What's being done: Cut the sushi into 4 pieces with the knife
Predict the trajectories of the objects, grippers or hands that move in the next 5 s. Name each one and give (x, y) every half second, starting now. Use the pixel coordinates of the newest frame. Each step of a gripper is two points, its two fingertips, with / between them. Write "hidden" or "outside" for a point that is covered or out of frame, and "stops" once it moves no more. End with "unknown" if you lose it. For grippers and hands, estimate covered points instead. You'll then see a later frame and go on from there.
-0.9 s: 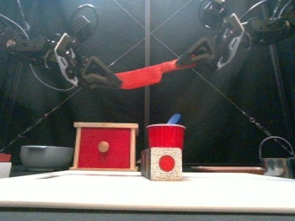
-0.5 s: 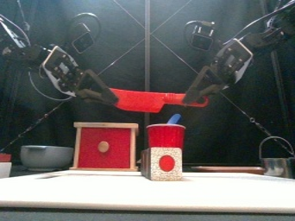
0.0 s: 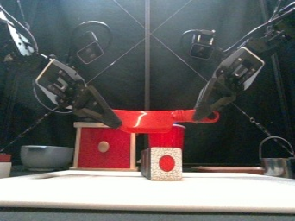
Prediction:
red plastic knife: (159, 119) (162, 131) (165, 140) (164, 152) (165, 148) (166, 143) (168, 136) (170, 139) (171, 149) (172, 159) (172, 159)
toy sushi roll: (162, 164) (162, 164) (164, 164) (166, 164) (166, 164) (166, 164) (166, 164) (167, 164) (168, 165) stops
left gripper: (121, 125)/(119, 122) (122, 137)/(121, 133) (124, 147)/(122, 143) (122, 161)/(121, 157) (125, 157)/(124, 153) (127, 152)/(126, 149) (126, 147)/(124, 143) (126, 151)/(124, 147) (126, 162)/(125, 158) (127, 172)/(125, 168) (128, 171)/(126, 167)
right gripper: (194, 119)/(194, 116) (198, 131)/(198, 128) (203, 143)/(202, 140) (205, 155)/(203, 152) (204, 150)/(202, 147) (204, 144)/(202, 141) (207, 136)/(206, 133) (211, 140)/(209, 137) (215, 152)/(212, 149) (218, 164)/(216, 161) (215, 164)/(213, 161)

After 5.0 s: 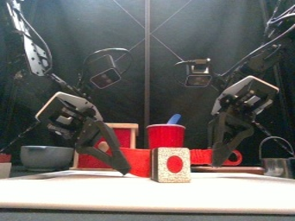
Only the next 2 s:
red plastic knife: (171, 161) (173, 130) (176, 131) (178, 144) (181, 159)
left gripper: (128, 173)/(126, 168) (129, 136)/(127, 132) (129, 142)/(127, 138) (129, 156)/(128, 152) (129, 174)/(128, 169)
right gripper: (215, 166)/(213, 162) (214, 137)/(211, 134) (219, 135)/(216, 132) (225, 148)/(222, 145) (230, 165)/(227, 161)

